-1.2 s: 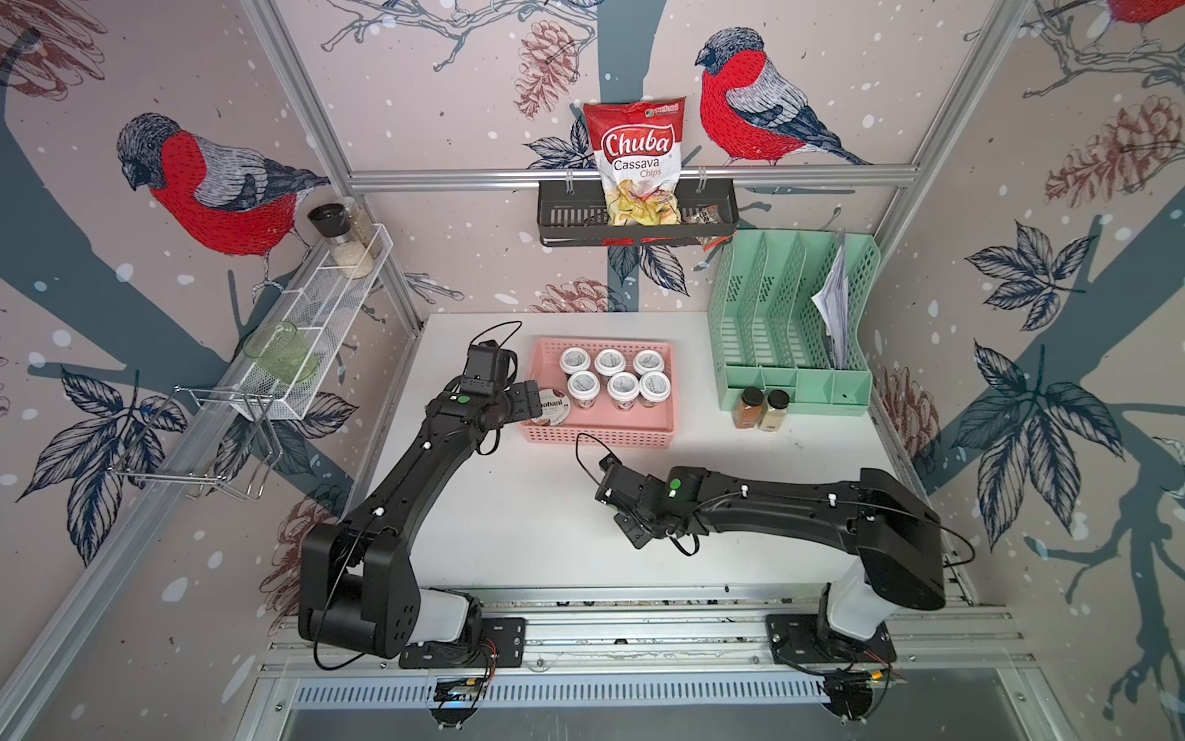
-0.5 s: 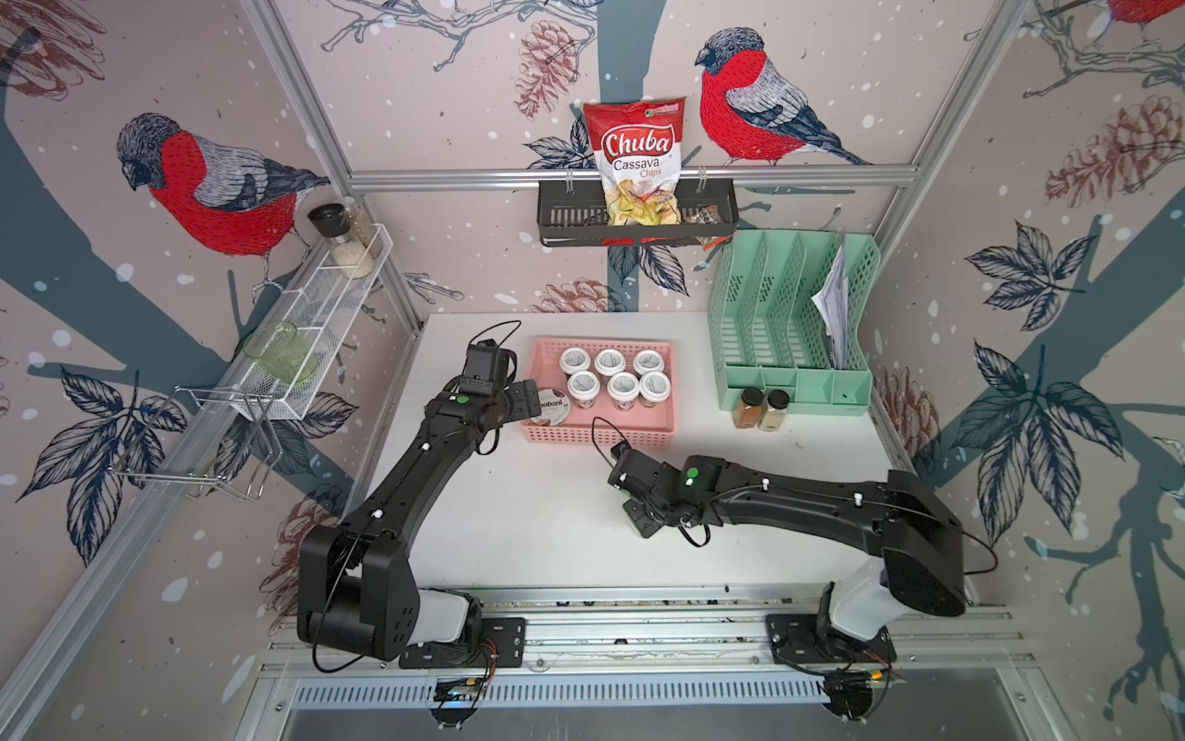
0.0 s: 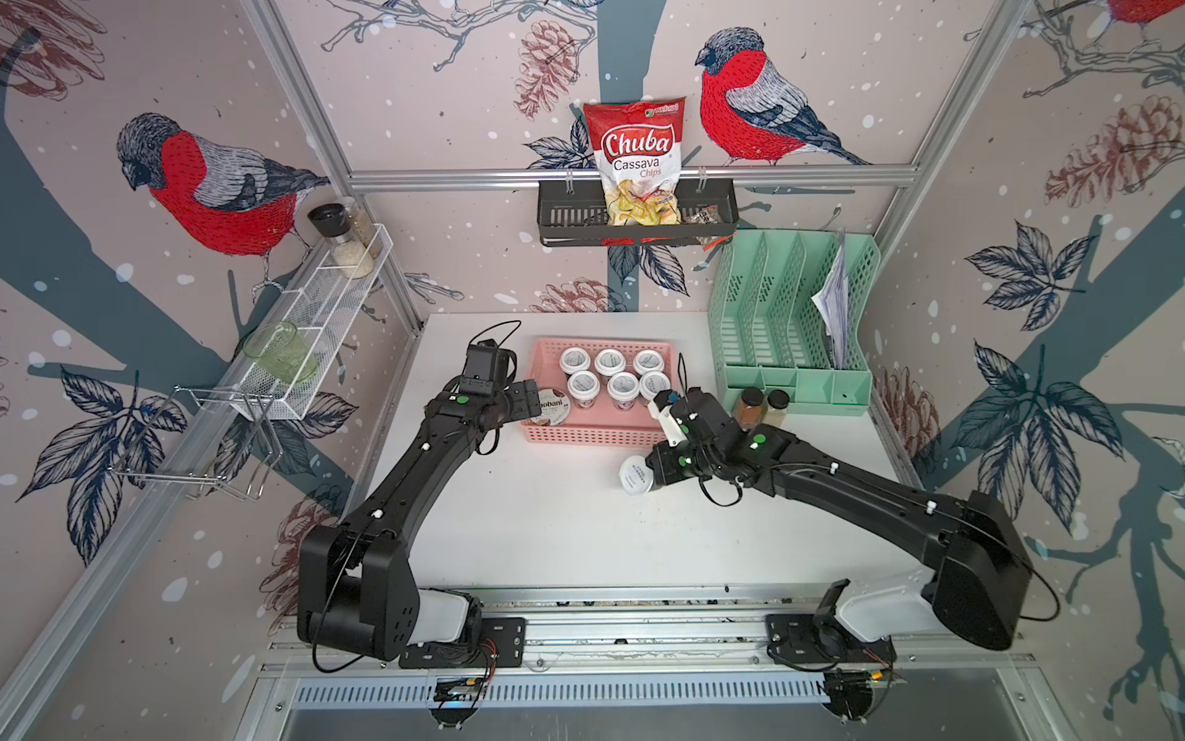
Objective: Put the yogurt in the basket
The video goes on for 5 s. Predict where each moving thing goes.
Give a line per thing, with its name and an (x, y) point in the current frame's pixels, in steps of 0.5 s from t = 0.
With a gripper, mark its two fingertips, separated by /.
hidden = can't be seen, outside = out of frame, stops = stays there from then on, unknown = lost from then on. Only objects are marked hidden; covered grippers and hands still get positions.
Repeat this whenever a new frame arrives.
white yogurt cup: (637, 476) (615, 419) (594, 389) (596, 402) (596, 406) stops
robot's left gripper: (490, 405)/(533, 396) (489, 404)/(532, 396) (489, 404)/(532, 396) (489, 404)/(532, 396) (489, 405)/(532, 396) (489, 405)/(531, 396) (488, 406)/(531, 396) (487, 406)/(530, 396) (487, 406)/(529, 396) (487, 402)/(530, 392) (464, 422)/(509, 416)
robot's right gripper: (647, 462)/(648, 462) (630, 396)/(631, 396) (611, 379)/(612, 380) (611, 392)/(612, 392) (611, 396)/(611, 397) (610, 401)/(611, 401) (611, 405)/(612, 405) (611, 404)/(615, 406) (613, 403)/(620, 405) (615, 386)/(629, 389) (742, 392)/(790, 394)

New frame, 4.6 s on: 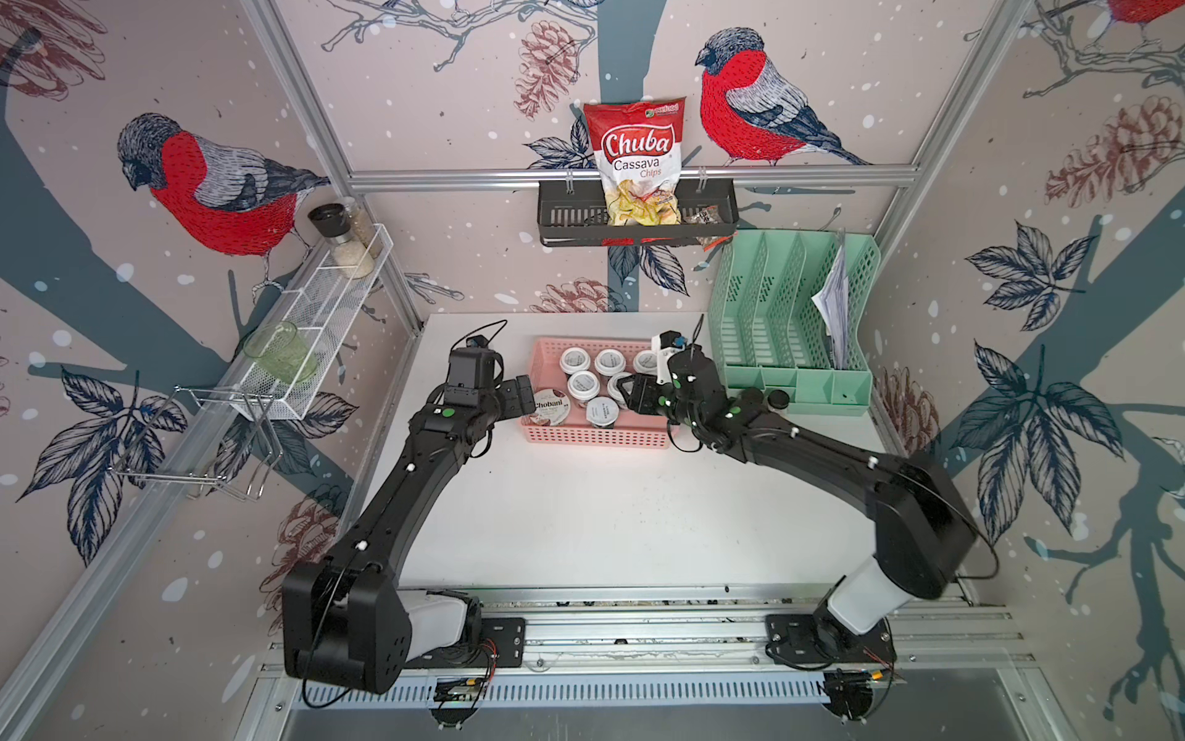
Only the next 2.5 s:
robot's left gripper: (485, 398)/(529, 389) (459, 426)/(505, 420) (461, 422)/(504, 419) stops
robot's right gripper: (619, 382)/(637, 384) (763, 391)/(811, 399) (785, 403)/(826, 414) (790, 398)/(840, 407) (793, 406)/(838, 417) (788, 408)/(833, 418)

